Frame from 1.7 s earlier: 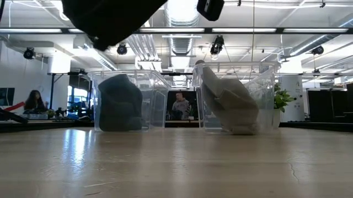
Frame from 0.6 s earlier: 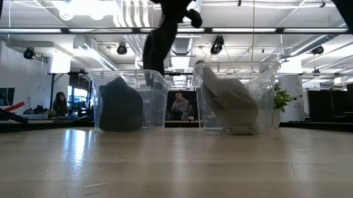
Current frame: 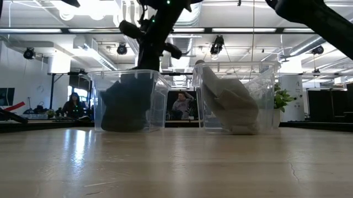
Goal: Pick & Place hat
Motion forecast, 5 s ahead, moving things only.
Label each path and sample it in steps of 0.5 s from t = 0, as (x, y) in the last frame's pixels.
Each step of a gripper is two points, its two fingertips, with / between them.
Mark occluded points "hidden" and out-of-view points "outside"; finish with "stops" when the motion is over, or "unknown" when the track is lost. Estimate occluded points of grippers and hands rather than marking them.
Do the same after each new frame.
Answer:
beige cap: hidden hidden hidden hidden hidden hidden hidden hidden (31, 10) (45, 7) (60, 4)
robot's left gripper: (81, 4)/outside (72, 8)/outside (35, 12)/outside outside outside outside outside outside outside outside outside
robot's right gripper: (140, 67)/(140, 67) (130, 86)/(134, 87) (124, 47)/(134, 54) (131, 3)/(138, 15) outside/(135, 5) outside/(138, 9) outside/(139, 6) (146, 23)/(158, 35) outside outside outside

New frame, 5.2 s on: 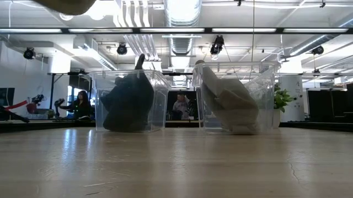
beige cap: (66, 2) (79, 11) (92, 20) hidden hidden hidden hidden hidden hidden hidden hidden

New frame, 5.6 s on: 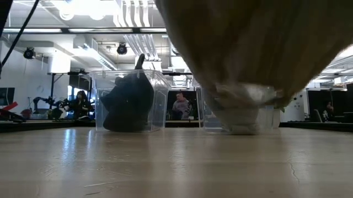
beige cap: (251, 38) (267, 23) (233, 51) (240, 72) (245, 90) stops
clear plastic bin: (236, 97) (238, 98) (238, 98) (241, 98) (245, 97) stops
robot's left gripper: outside outside (207, 17)/(207, 16) (210, 51)/(210, 51) (227, 67)/(228, 67) (215, 57)/(226, 48) outside outside outside (84, 3)/outside (89, 35)/(81, 18)
robot's right gripper: outside outside (291, 4)/(301, 20) (287, 8)/(297, 22) (284, 13)/(295, 26) (285, 9)/(296, 24) outside outside outside outside outside

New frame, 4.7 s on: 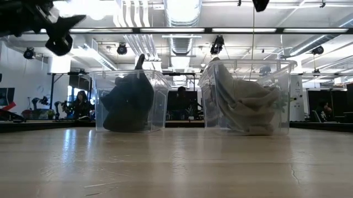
robot's left gripper: (88, 20)/(77, 1) (89, 50)/(81, 35) (88, 61)/(82, 46) (90, 54)/(84, 40) (90, 55)/(85, 40) (87, 55)/(76, 46) stops
robot's right gripper: outside outside outside/(229, 7) outside/(229, 9) outside/(229, 11) outside/(235, 6) outside outside/(269, 15) (284, 20)/(273, 28) (298, 28)/(282, 35) (298, 39)/(281, 46)

